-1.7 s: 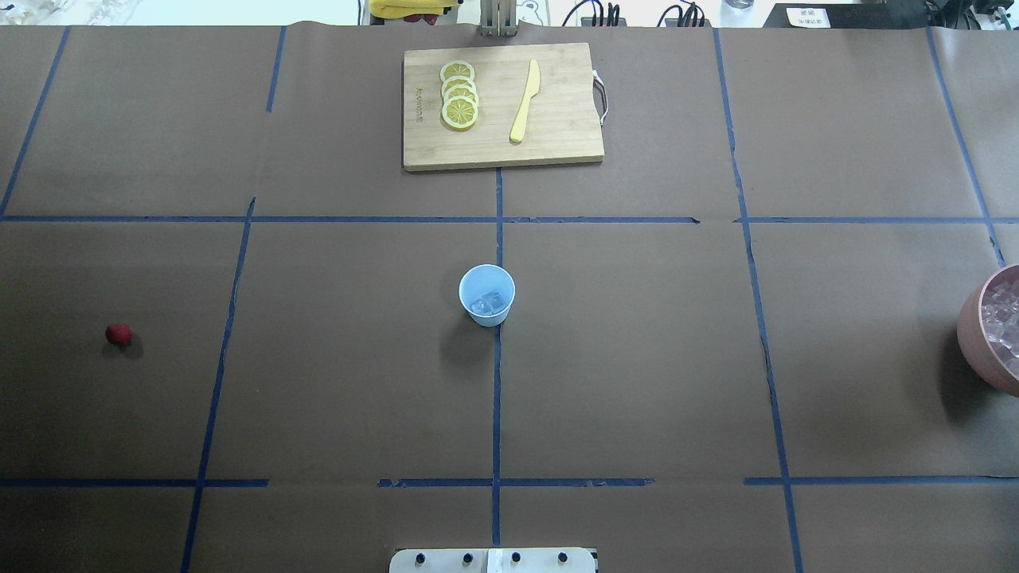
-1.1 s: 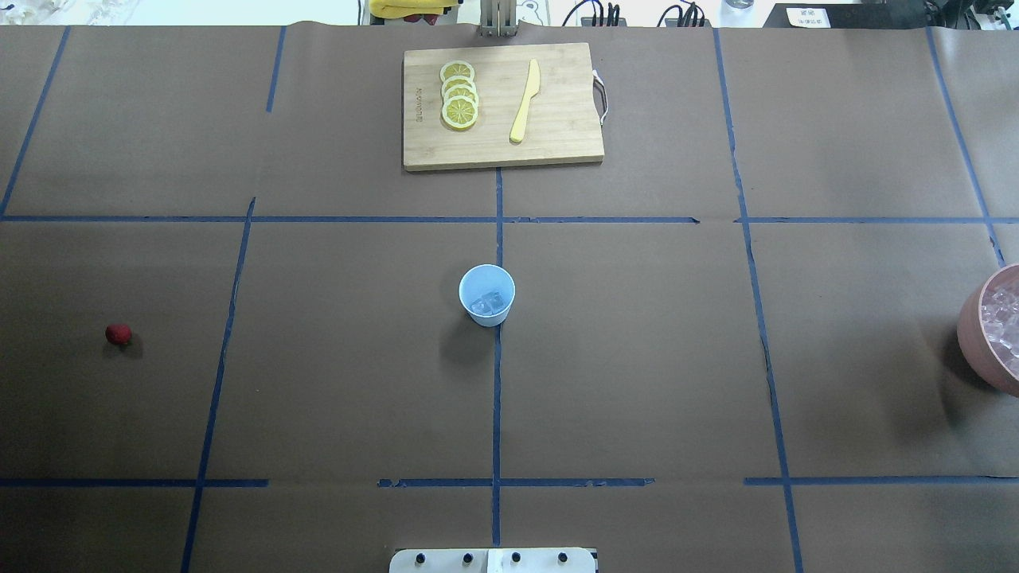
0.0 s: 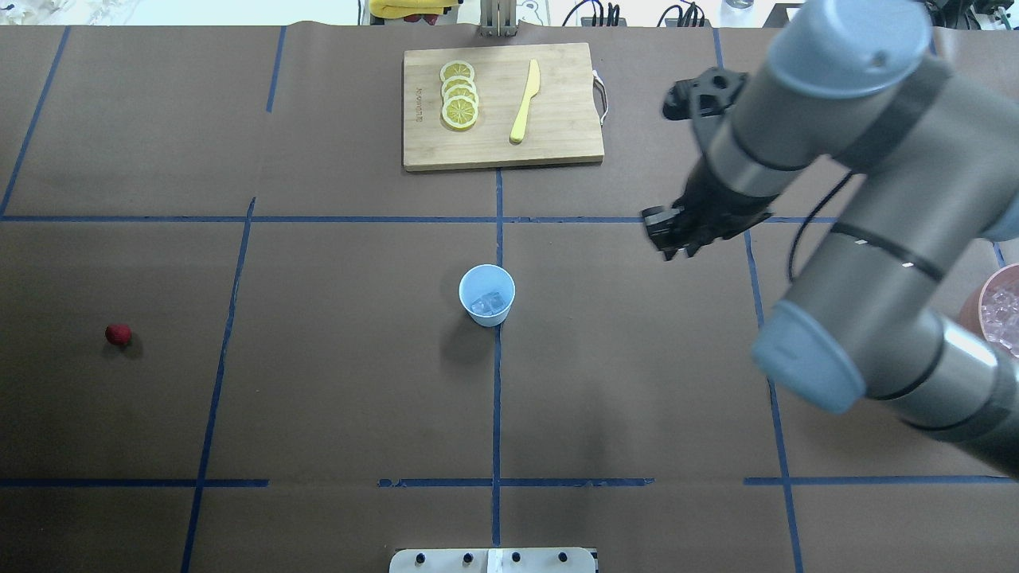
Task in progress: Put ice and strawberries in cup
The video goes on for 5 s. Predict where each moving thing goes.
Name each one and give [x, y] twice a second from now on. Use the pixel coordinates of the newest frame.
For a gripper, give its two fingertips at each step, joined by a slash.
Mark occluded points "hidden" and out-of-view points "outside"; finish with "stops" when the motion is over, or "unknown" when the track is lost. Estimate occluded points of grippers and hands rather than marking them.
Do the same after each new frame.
clear ice cube: [659, 244] [546, 258] [497, 272] [487, 284] [484, 293] stops
robot's left gripper: outside outside outside outside outside outside outside outside [25, 279]/[91, 276] [77, 307]/[137, 303] [87, 319]/[146, 316]
robot's right gripper: [671, 253]/[688, 250] [529, 273]/[546, 272] [480, 274]/[495, 273] [476, 288]/[491, 286] [475, 289]/[491, 288] [459, 290]/[509, 285] [449, 282]/[515, 276] [511, 238]/[581, 234] [659, 199]/[727, 188] [783, 175]/[849, 159] [846, 170]/[911, 155]

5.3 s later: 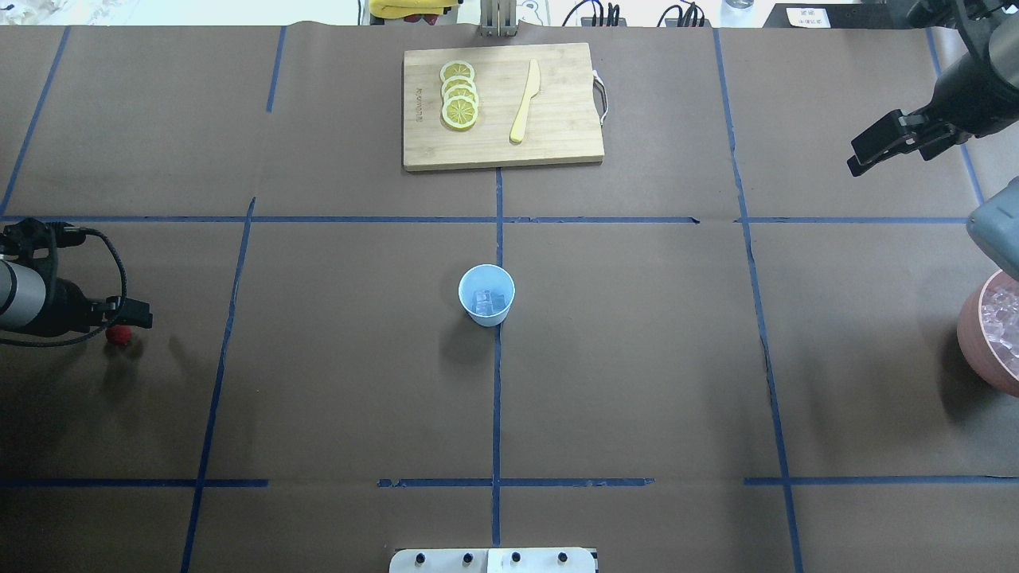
red strawberry: [118, 334] [118, 334] [118, 334] hidden hidden hidden hidden hidden hidden [406, 253] [463, 266]
robot's left gripper: [89, 324]/[147, 321] [92, 332]/[147, 329] [94, 337]/[141, 335] [97, 338]/[139, 336] [99, 336]/[141, 334] [102, 337]/[135, 336] [106, 334]/[126, 333] [142, 311]/[164, 309] [272, 270]/[297, 267] [402, 261]/[426, 257] [452, 276]/[474, 272]
robot's right gripper: [852, 171]/[917, 156] [852, 172]/[918, 157] [852, 172]/[918, 158] [853, 173]/[918, 159] [856, 179]/[922, 165] [856, 180]/[921, 166] [855, 180]/[920, 167] [882, 175]/[948, 162] [974, 174]/outside outside outside

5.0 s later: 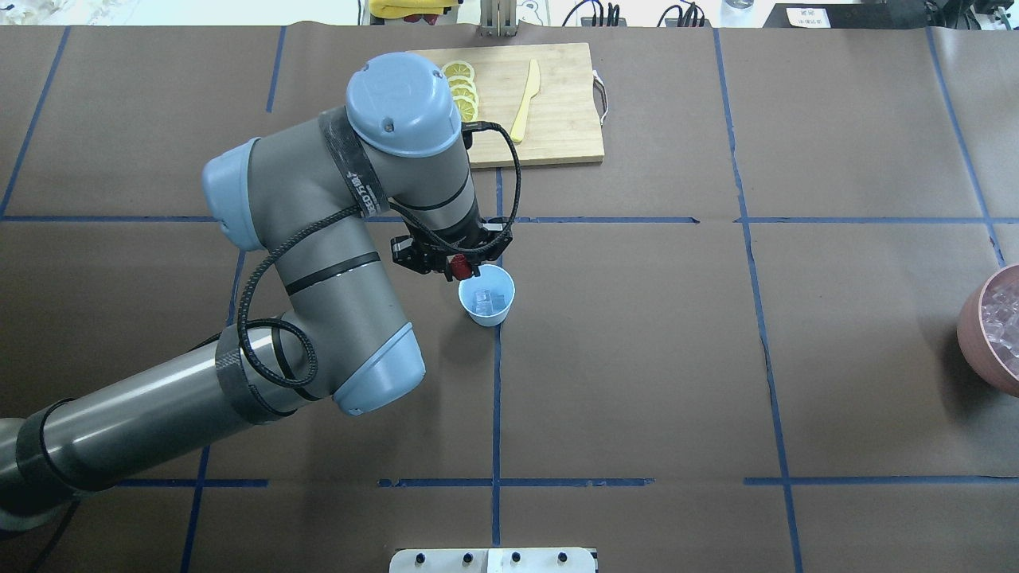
red strawberry: [462, 266] [478, 279] [483, 298] [486, 307] stops
robot's left gripper: [451, 275]/[473, 271] [469, 288]/[491, 285] [463, 292]/[497, 288] [444, 284]/[508, 276] [335, 243]/[402, 247] [162, 178]/[231, 198] [4, 122]/[73, 146] outside outside outside outside

